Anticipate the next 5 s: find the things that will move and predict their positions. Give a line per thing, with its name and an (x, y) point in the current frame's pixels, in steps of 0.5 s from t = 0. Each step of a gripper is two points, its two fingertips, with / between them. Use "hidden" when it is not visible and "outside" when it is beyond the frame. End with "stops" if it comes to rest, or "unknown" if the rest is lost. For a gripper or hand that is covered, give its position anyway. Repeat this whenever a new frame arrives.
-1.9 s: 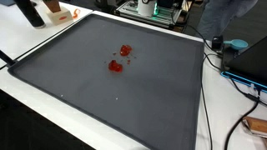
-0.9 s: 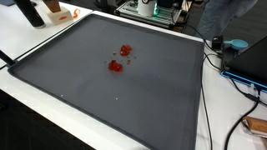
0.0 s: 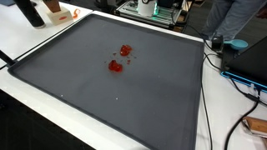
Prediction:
thin wooden stick: hidden hidden hidden hidden hidden hidden (125, 20) (125, 25) (125, 34) (125, 42) (124, 42)
gripper: outside outside outside outside outside outside (123, 11)/(125, 10) (121, 27)/(123, 26) (122, 37)/(123, 36) (122, 40)/(123, 39) (121, 40)/(123, 39)

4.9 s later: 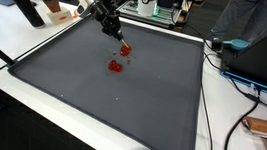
thin wooden stick: (124, 42) (126, 41) (130, 37) (134, 33) (135, 29) (135, 25) (133, 22) (130, 21) (125, 20) (120, 19) (119, 24)
gripper: (121, 40)/(122, 39) (123, 39)/(124, 38) (123, 35)/(125, 35) (131, 29)/(133, 29) (132, 23)/(134, 24) (132, 19)/(134, 20) (133, 16)/(135, 17) (133, 16)/(135, 17) (125, 15)/(126, 17) (120, 15)/(121, 17) (120, 21)/(120, 23)

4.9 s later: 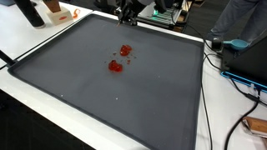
thin wooden stick: (119, 23) (118, 31) (117, 35) (116, 37) (115, 40) (114, 41) (113, 41) (115, 38) (120, 31) (122, 27) (123, 23)
gripper: (120, 20)/(120, 23) (119, 27)/(120, 30) (118, 33)/(119, 35) (117, 36)/(118, 38) (116, 37)/(117, 40) (113, 39)/(114, 41) (113, 38)/(114, 40) (113, 34)/(115, 36) (117, 26)/(119, 27) (120, 20)/(122, 21) (121, 17)/(123, 18)

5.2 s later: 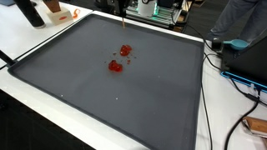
thin wooden stick: (123, 22) (123, 22) (122, 25) (120, 32) (114, 45) (113, 52) (113, 56) (111, 60) (109, 63) (109, 63) (107, 61)
gripper: (121, 16)/(123, 17) (121, 16)/(123, 17) (121, 16)/(123, 17) (117, 26)/(120, 27) (112, 39)/(115, 40) (111, 47)/(113, 48) (111, 51)/(112, 52) (109, 55)/(111, 56) (107, 58)/(109, 59) (107, 58)/(109, 59) (105, 56)/(107, 58)

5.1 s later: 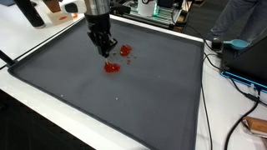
thin wooden stick: (107, 61) (105, 49) (108, 39) (112, 30) (116, 23) (118, 22) (118, 23) (119, 25) (117, 35) (113, 49) (113, 57)
gripper: (104, 56)/(106, 57) (102, 45)/(104, 46) (105, 29)/(107, 30) (109, 20)/(112, 21) (113, 17)/(116, 18) (115, 16)/(118, 17) (115, 16)/(118, 16) (116, 17)/(119, 18) (111, 30)/(114, 30) (108, 45)/(110, 44) (108, 54)/(110, 53)

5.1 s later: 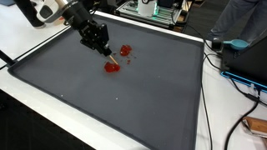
thin wooden stick: (113, 59) (117, 61) (120, 63) (122, 65) (124, 67) (125, 67) (125, 65) (122, 62) (118, 58) (113, 55) (113, 54)
gripper: (108, 55)/(110, 54) (111, 59)/(113, 59) (116, 60)/(118, 59) (119, 62)/(121, 61) (120, 65)/(121, 64) (120, 65)/(121, 64) (119, 63)/(121, 62) (117, 59)/(119, 58) (113, 53)/(115, 53) (108, 49)/(111, 50) (108, 48)/(111, 49)

